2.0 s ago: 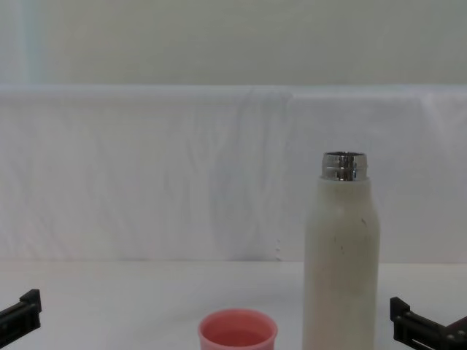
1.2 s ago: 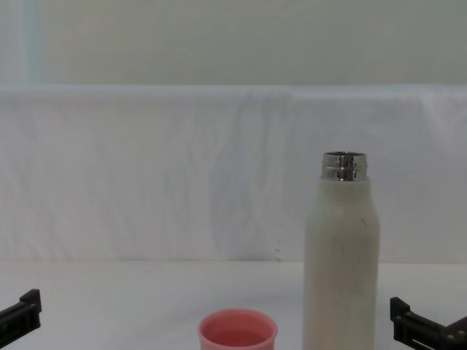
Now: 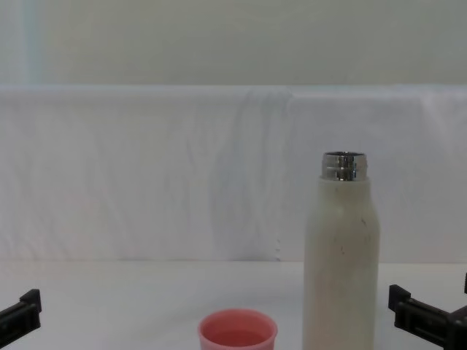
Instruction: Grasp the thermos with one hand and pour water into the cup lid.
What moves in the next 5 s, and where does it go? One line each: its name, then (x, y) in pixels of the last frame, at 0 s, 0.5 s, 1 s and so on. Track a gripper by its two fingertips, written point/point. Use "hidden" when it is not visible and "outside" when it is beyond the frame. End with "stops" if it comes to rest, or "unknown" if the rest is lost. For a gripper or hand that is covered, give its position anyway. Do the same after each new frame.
robot's right gripper: (391, 286)/(464, 277) (372, 286)/(440, 276) (354, 288)/(418, 276) (344, 284)/(406, 275) (329, 279)/(390, 267) (324, 274)/(385, 260) (316, 268)/(376, 255) (309, 262)/(369, 249) (307, 263)/(367, 250) (307, 260)/(365, 248) (301, 259)/(359, 247)

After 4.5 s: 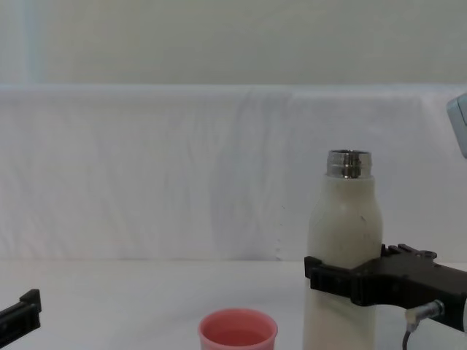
cream thermos bottle: (344, 265) (343, 265) (341, 265) (340, 265) (343, 261) (358, 253) (382, 249) (387, 253) (375, 266) (371, 276) (370, 282)
robot's right gripper: (307, 260)/(365, 248) (301, 259)/(359, 247) (300, 260)/(358, 248) (302, 260)/(357, 249) (302, 259)/(358, 248) (315, 238)/(372, 224) (344, 245)/(399, 213) (345, 257)/(394, 213) (331, 280)/(373, 226) (332, 291)/(368, 231) (333, 301)/(364, 237)

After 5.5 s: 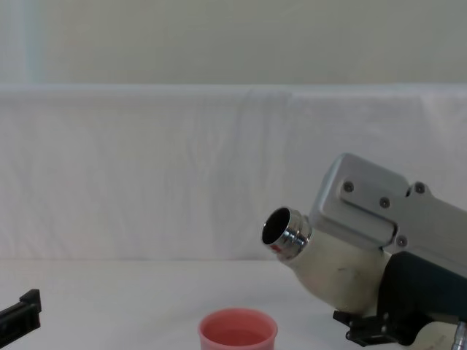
cream thermos bottle: (368, 287) (366, 293) (364, 299) (364, 301) (364, 300) (364, 298) (362, 299) (360, 298) (359, 295) stops
robot's right gripper: (334, 311)/(360, 244) (335, 319)/(358, 250) (336, 330)/(354, 259) (338, 334)/(353, 260) (341, 335)/(352, 261) (341, 333)/(349, 259) (339, 334)/(347, 259) (338, 334)/(343, 259) (338, 330)/(342, 255) (341, 329)/(344, 254) (343, 330)/(344, 254)

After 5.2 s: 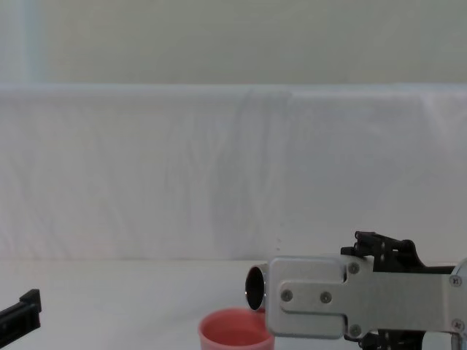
cream thermos bottle: (361, 294) (361, 293) (363, 292) (362, 291) (363, 290) (363, 289) (362, 286) (361, 284) (361, 283) (360, 282) (360, 279)
robot's right gripper: (344, 329)/(344, 254) (345, 327)/(344, 252) (347, 326)/(345, 250) (348, 325)/(344, 250) (348, 323)/(344, 248) (351, 323)/(345, 248) (350, 320)/(343, 245) (351, 317)/(343, 242) (352, 315)/(342, 241) (351, 315)/(340, 241) (351, 312)/(340, 238)

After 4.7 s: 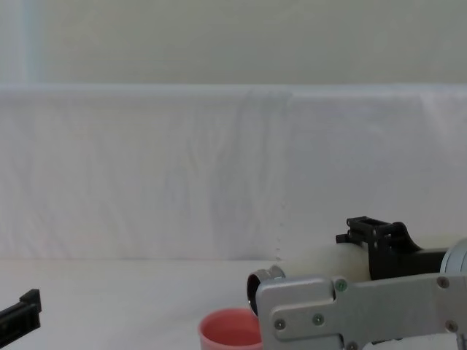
cream thermos bottle: (360, 281) (360, 278) (359, 275) (359, 274) (360, 274) (360, 273) (360, 274) (360, 273) (360, 274) (363, 269) (368, 261)
robot's right gripper: (351, 314)/(340, 240) (351, 311)/(340, 237) (351, 308)/(338, 234) (351, 307)/(339, 234) (353, 307)/(340, 233) (353, 306)/(339, 232) (353, 306)/(340, 233) (353, 306)/(339, 233) (354, 306)/(340, 233) (351, 307)/(338, 234) (349, 305)/(344, 232)

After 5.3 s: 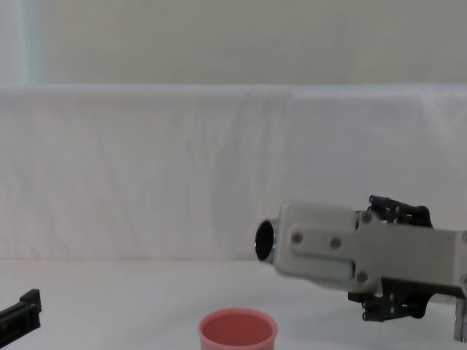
cream thermos bottle: (371, 256) (381, 246) (391, 236) (387, 231) (371, 231) (338, 238) (323, 248) (318, 253) (317, 257) (315, 260) (314, 262)
robot's right gripper: (349, 290)/(358, 217) (347, 267)/(374, 200) (353, 247)/(398, 196) (355, 223)/(408, 193) (331, 218)/(384, 202) (301, 223)/(352, 212) (287, 233)/(338, 224) (282, 238)/(333, 230) (282, 242)/(332, 233) (279, 245)/(329, 236) (278, 248)/(328, 238)

